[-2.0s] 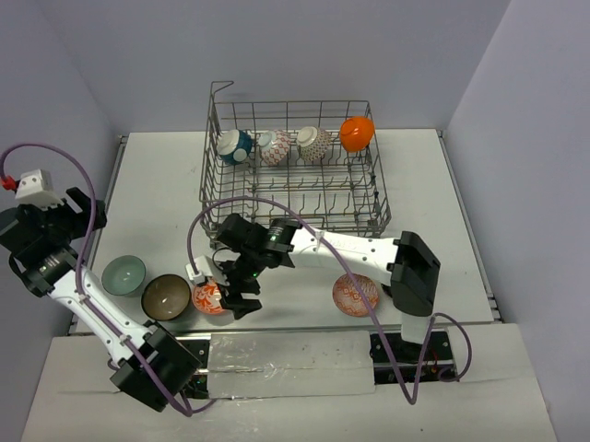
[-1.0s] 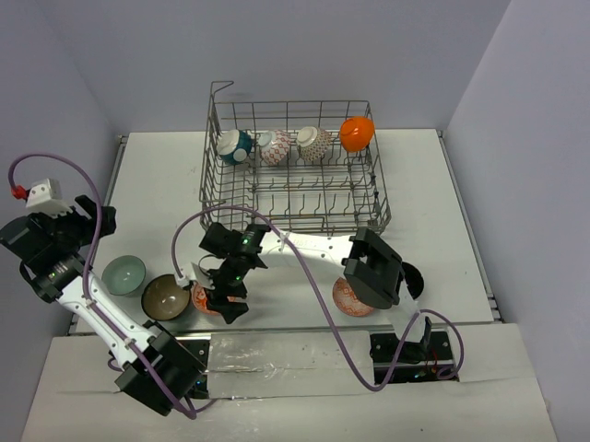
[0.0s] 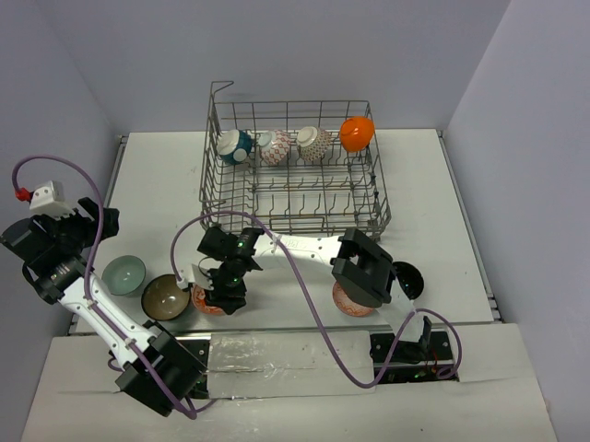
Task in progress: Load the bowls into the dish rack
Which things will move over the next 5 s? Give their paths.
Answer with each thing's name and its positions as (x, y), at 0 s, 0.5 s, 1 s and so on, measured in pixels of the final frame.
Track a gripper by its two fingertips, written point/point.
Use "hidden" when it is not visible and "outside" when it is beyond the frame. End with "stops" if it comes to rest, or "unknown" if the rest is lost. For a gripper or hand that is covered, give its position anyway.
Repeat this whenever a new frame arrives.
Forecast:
white bowl with orange pattern: (211, 296) (216, 296) (218, 295) (227, 289) (235, 284) (236, 289) (249, 284) (257, 263) (260, 213) (269, 154) (272, 152)
robot's right gripper: (228, 314)/(224, 299) (233, 315)/(229, 302) (235, 313)/(232, 300) (235, 308)/(233, 301) (233, 302)/(233, 300) (245, 308)/(245, 307) (256, 294)/(256, 293) (265, 271)/(264, 270) (267, 229)/(267, 228) (267, 154)/(268, 153) (263, 152)/(264, 151)

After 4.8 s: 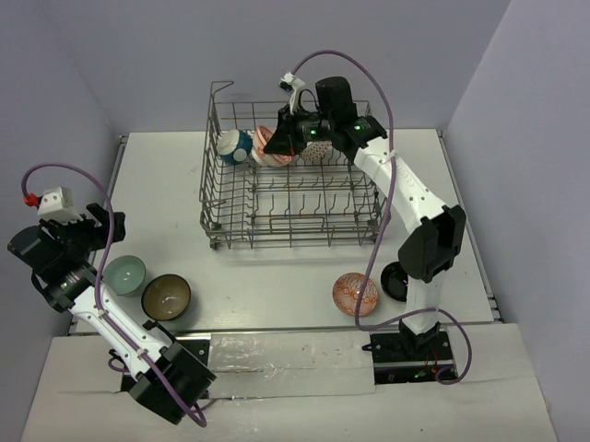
white bowl with orange pattern: (272, 147) (271, 159) (270, 169) (272, 170) (271, 172) (267, 178) (265, 182) (264, 185) (264, 185) (265, 185) (267, 190)
robot's right gripper: (264, 148)/(265, 148) (265, 157)/(265, 157) (271, 160)/(272, 160) (274, 156)/(274, 157) (276, 162)/(277, 163) (269, 168)/(269, 169) (267, 170)/(267, 170) (268, 173)/(268, 174) (267, 172)/(267, 173) (268, 173)/(270, 176) (272, 181)/(276, 185)

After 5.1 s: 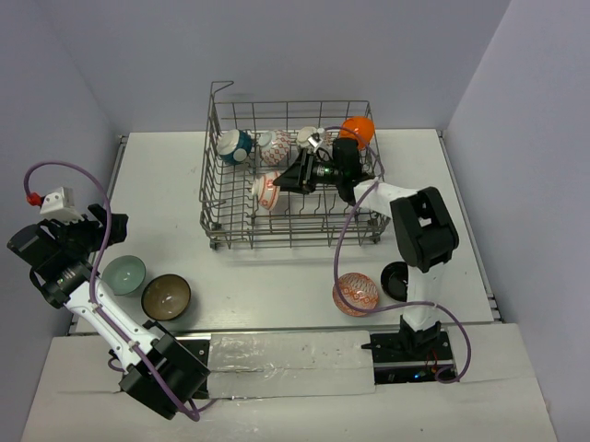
robot's left gripper: (99, 222)/(126, 216) (100, 223)/(127, 216) (104, 220)/(132, 216) (93, 218)/(121, 208) (83, 222)/(113, 209) (80, 244)/(110, 229) (74, 252)/(104, 241) (82, 264)/(112, 260) (93, 274)/(121, 272) (96, 275)/(123, 274) (105, 276)/(125, 274)
robot's right gripper: (274, 181)/(278, 186) (283, 174)/(290, 179) (290, 170)/(294, 169) (281, 258)/(280, 237) (267, 273)/(262, 252) (251, 265)/(247, 245) (281, 259)/(280, 235) (329, 248)/(335, 228) (343, 243)/(352, 223) stops

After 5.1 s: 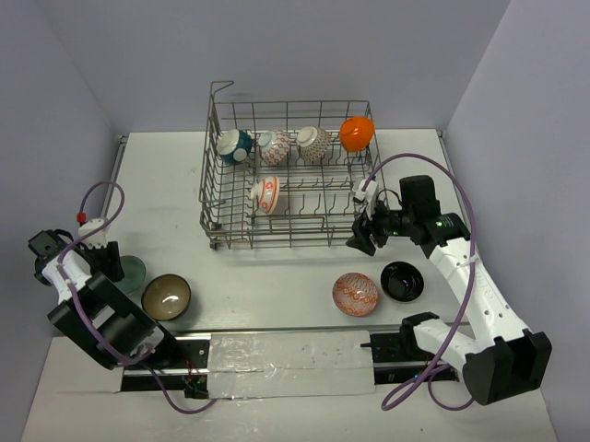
pale green bowl: (124, 275) (125, 275) (127, 274) (129, 269) (131, 265) (130, 255) (125, 239) (122, 212) (130, 172) (178, 145) (250, 159)
robot's left gripper: (106, 276)/(125, 274) (107, 275)/(122, 274) (110, 274)/(118, 273) (112, 270)/(114, 270) (114, 266)/(115, 266) (113, 257)/(114, 257) (106, 241)/(107, 241) (99, 214)/(100, 213) (109, 175)/(110, 175) (155, 136)/(156, 136) (238, 145)/(239, 145)
robot's right gripper: (346, 242)/(355, 222) (346, 243)/(356, 223) (347, 243)/(356, 223) (347, 243)/(356, 222) (347, 243)/(357, 223) (348, 243)/(357, 223) (348, 243)/(358, 223) (348, 244)/(357, 224) (335, 241)/(342, 219) (315, 212)/(323, 186) (279, 213)/(281, 184)

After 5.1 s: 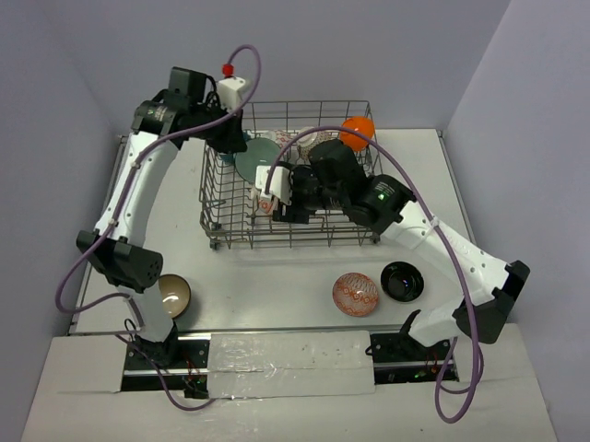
pale green bowl: (260, 161) (276, 172) (276, 170) (276, 172) (275, 174) (276, 175) stops
robot's left gripper: (245, 148)/(246, 148) (264, 159)/(265, 159) (262, 156)/(262, 157) (261, 159)/(261, 159) (260, 161)/(261, 161) (261, 160)/(262, 161) (262, 162)/(263, 163) (266, 163)/(268, 164) (273, 166)/(276, 169) (278, 168)/(283, 172) (274, 155)/(281, 159)
robot's right gripper: (277, 210)/(280, 181) (277, 204)/(280, 175) (273, 211)/(275, 185) (272, 210)/(273, 192) (271, 203)/(272, 195) (269, 198)/(269, 198) (268, 199)/(268, 199) (269, 200)/(269, 200) (273, 202)/(273, 202) (273, 204)/(273, 204) (271, 196)/(271, 196)

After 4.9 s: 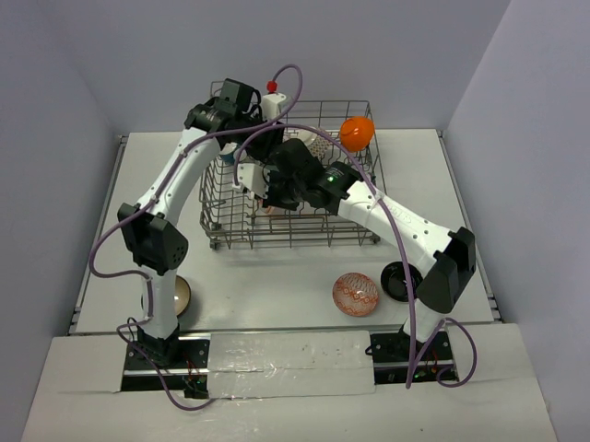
pale green bowl: (279, 176) (279, 176) (295, 159) (313, 138) (318, 139) (315, 154) (311, 163) (304, 172) (298, 174) stops
robot's left gripper: (278, 158)/(284, 162) (240, 127)/(248, 131) (209, 137)/(219, 140) (163, 155)/(176, 157) (148, 167)/(160, 167) (152, 177)/(164, 178) (146, 178)/(158, 178) (148, 179)/(160, 179) stops
robot's right gripper: (272, 198)/(272, 198) (269, 197)/(269, 197) (281, 173)/(281, 173) (312, 111)/(312, 111) (322, 151)/(322, 151) (319, 152)/(319, 152) (317, 154)/(317, 154) (305, 163)/(305, 163) (301, 162)/(301, 162) stops

